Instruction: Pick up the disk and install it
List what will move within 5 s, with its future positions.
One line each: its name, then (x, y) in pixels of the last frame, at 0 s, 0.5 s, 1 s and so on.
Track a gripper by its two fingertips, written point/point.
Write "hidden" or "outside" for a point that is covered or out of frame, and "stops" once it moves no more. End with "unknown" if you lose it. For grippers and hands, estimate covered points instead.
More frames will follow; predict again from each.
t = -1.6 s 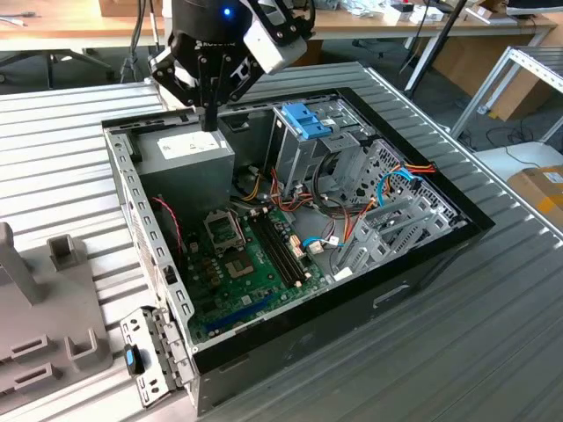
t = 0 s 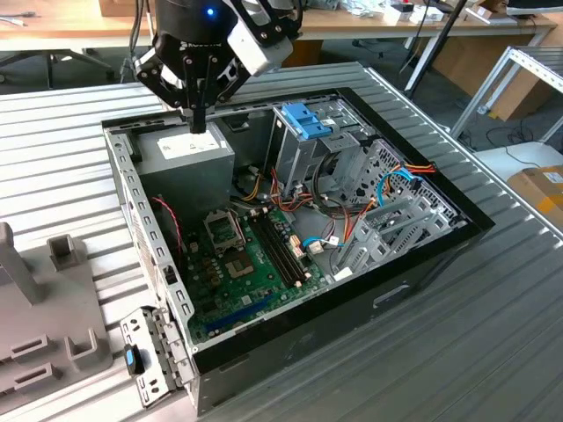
gripper: (200, 129)/(200, 129) (193, 131)/(192, 131) (186, 132)/(186, 132) (175, 134)/(174, 134) (163, 136)/(163, 136) (153, 138)/(152, 138) (141, 140)/(140, 140) (127, 142)/(126, 142) (110, 145)/(110, 145) (94, 148)/(93, 148) (75, 151)/(75, 152)

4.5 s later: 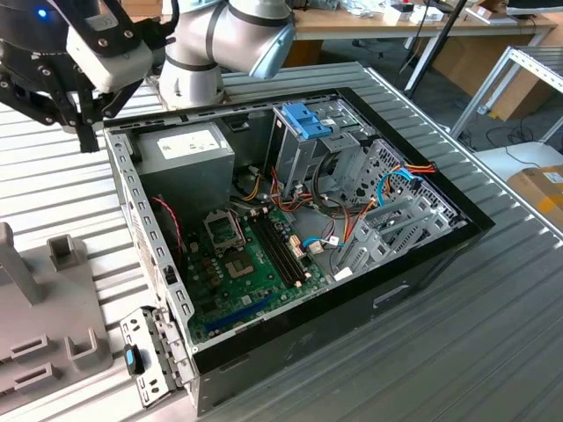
gripper: (94, 148)/(93, 148) (75, 151)/(75, 152) (56, 155)/(56, 155) (32, 159)/(31, 159) (7, 164)/(6, 164) outside outside stops

